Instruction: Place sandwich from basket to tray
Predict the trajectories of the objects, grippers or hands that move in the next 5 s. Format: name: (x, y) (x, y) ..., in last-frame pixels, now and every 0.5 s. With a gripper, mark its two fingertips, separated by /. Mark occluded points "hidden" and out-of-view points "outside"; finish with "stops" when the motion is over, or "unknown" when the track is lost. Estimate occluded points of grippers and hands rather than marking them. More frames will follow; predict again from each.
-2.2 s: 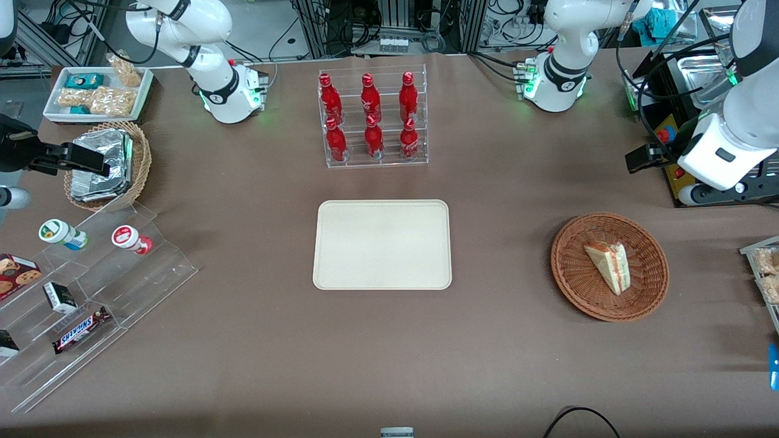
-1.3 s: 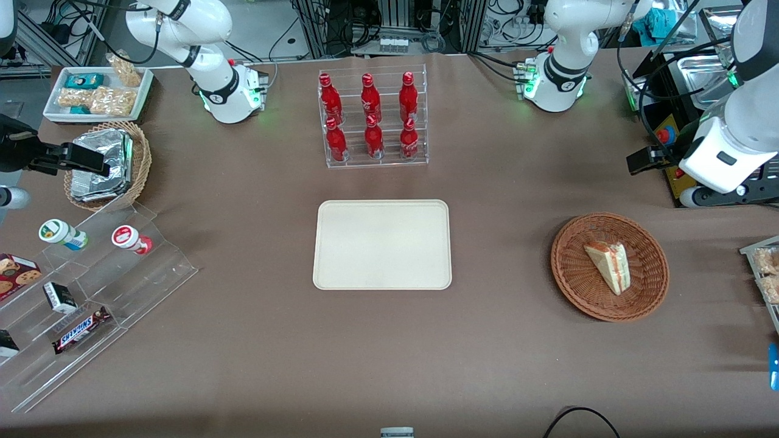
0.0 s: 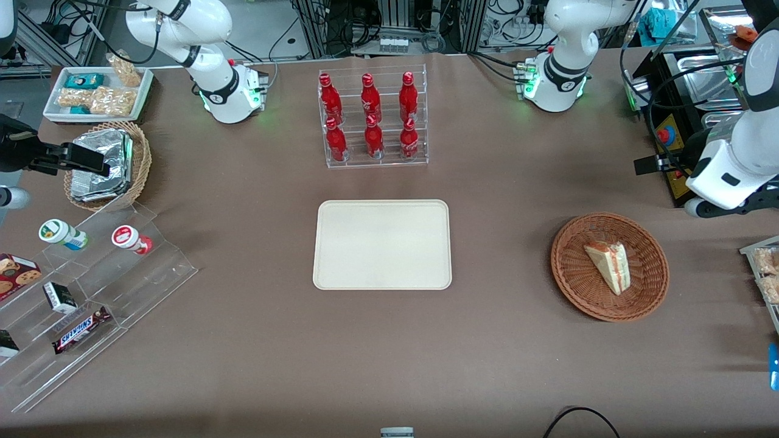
triangular sandwich: (610, 265) (610, 265) (610, 265) (610, 265) (610, 265) (610, 265) (610, 266) (610, 266) (607, 265) (599, 264) (566, 254)
gripper: (640, 167)/(688, 158) (637, 191)/(680, 180) (630, 235)/(667, 225) (611, 248)/(644, 239) (606, 252)/(637, 241) (604, 258)/(633, 243) (596, 259)/(624, 245) (600, 257)/(613, 250) (604, 255)/(609, 252) (601, 256)/(606, 254) (570, 241)/(576, 239)

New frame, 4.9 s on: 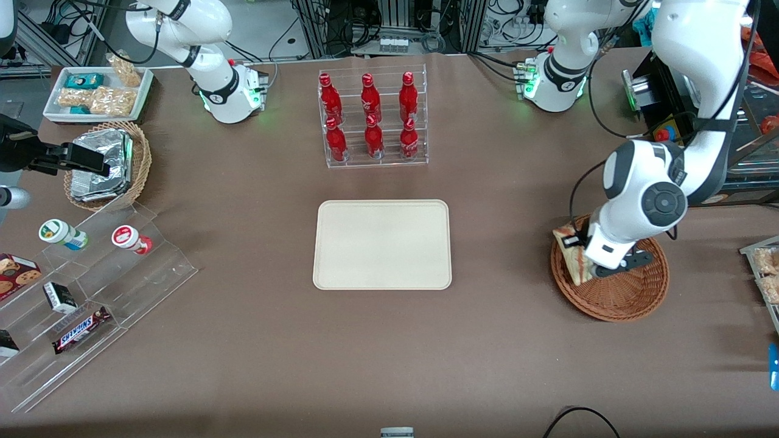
triangular sandwich: (575, 254) (499, 252) (424, 250) (395, 246) (385, 242) stops
gripper: (573, 243)/(578, 241) (512, 223)/(520, 222) (418, 229)/(428, 229) (382, 224)/(393, 225) (374, 225)/(402, 226) (379, 235)/(414, 234) (456, 232)/(496, 226) (576, 199)/(621, 195) (610, 180)/(657, 176) (613, 182)/(661, 177) (614, 198)/(662, 192)

